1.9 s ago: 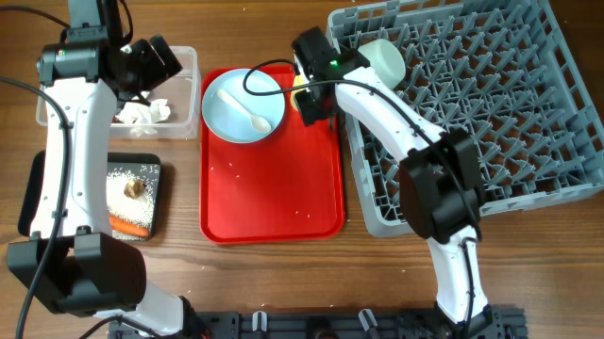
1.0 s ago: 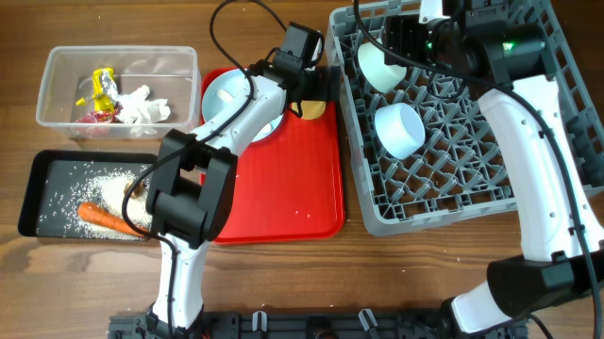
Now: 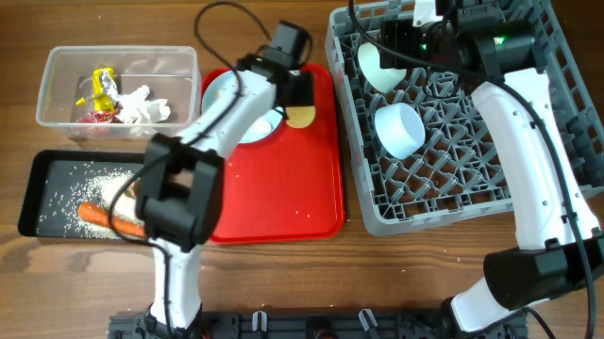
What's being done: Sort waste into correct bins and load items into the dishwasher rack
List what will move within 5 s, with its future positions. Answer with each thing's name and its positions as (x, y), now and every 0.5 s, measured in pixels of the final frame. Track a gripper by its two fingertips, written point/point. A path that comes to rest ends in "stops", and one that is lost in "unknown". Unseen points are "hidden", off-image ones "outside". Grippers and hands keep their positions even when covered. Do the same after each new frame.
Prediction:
yellow cup: (299, 105) (260, 59) (275, 61) (346, 89) (405, 161) (417, 175) (417, 175) hidden (417, 175) stops
light blue plate: (243, 105) (243, 105) (243, 105) (243, 105) (243, 105) (243, 105) (243, 105) (245, 106) (260, 112) (265, 114) (267, 115)
robot's left gripper: (289, 93)/(311, 93) (253, 52)/(257, 39) (270, 52)/(271, 41) (333, 73)/(345, 68) (419, 152)/(439, 171) (410, 143)/(443, 177) (188, 84)/(237, 71) (97, 106)/(141, 70) stops
robot's right gripper: (377, 42)/(417, 38) (315, 68)/(340, 64) (304, 68)/(326, 62) (424, 51)/(449, 54) (460, 49)/(486, 55) (460, 51)/(487, 58) (323, 67)/(354, 53) (256, 115)/(276, 93) (269, 133)/(292, 110) (269, 125)/(279, 114) (274, 109)/(275, 108)

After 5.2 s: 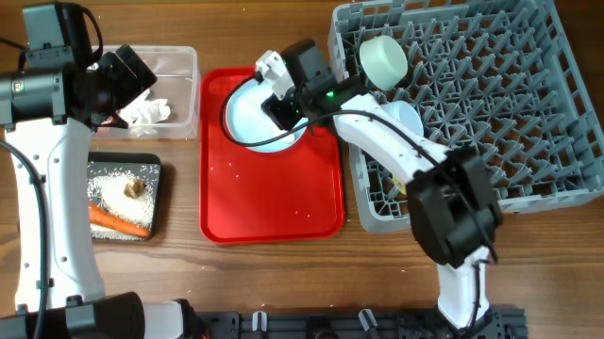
light blue plate: (267, 115) (269, 117) (271, 119) (275, 117) (285, 98) (295, 79) (350, 54) (483, 34) (469, 51) stops
robot's right gripper: (264, 110)/(280, 93) (276, 128)/(276, 127) (375, 44)/(377, 43) (420, 72)/(453, 70) (300, 143)/(321, 136) (302, 135)/(302, 134) (423, 13)/(424, 13) (533, 8)/(533, 8) (461, 18)/(517, 4) (428, 30)/outside (558, 157)/(552, 118)

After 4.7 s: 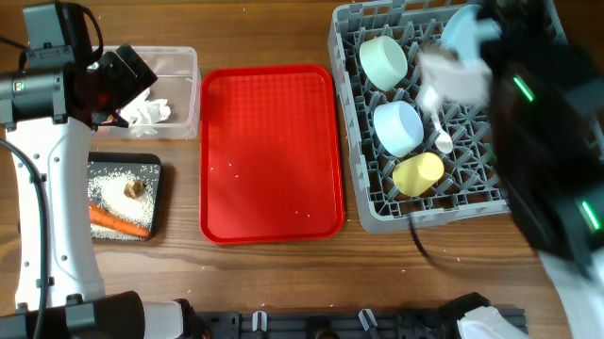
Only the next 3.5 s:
robot's left gripper: (99, 108)/(143, 73) (100, 108)/(143, 73) (100, 108)/(143, 73) (100, 108)/(144, 73) (100, 108)/(144, 73) (121, 38)/(168, 15) (149, 173)/(195, 165) (146, 183)/(193, 176)
robot's right gripper: (517, 51)/outside (515, 190)/(502, 160) (374, 236)/(395, 222) (398, 178)/(445, 159) (391, 191)/(440, 170) stops

